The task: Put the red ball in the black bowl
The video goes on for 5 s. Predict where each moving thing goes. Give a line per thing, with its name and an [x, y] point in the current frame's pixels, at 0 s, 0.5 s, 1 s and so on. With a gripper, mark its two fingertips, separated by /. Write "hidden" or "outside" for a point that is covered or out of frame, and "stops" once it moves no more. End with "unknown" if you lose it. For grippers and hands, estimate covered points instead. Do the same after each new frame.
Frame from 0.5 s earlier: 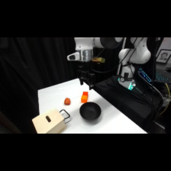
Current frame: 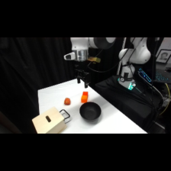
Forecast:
red ball: [67, 101] [67, 101] [67, 101] [67, 101] [67, 101] [67, 101] [67, 102] [67, 99] [66, 95] [66, 92] [74, 95]
black robot gripper: [79, 83]/[86, 88] [71, 84]/[76, 89] [65, 85]/[67, 90] [65, 91]/[68, 96] [66, 96]/[68, 102] [66, 99]/[68, 104] [66, 100]/[67, 104] [66, 98]/[66, 100] [65, 94]/[65, 97] [66, 92]/[66, 94] [73, 94]/[74, 96]

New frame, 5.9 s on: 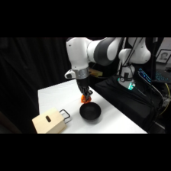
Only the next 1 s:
red ball: [87, 99] [90, 105] [91, 110]
black robot gripper: [86, 98]/[88, 100] [89, 103]/[91, 105] [89, 107]/[92, 110]

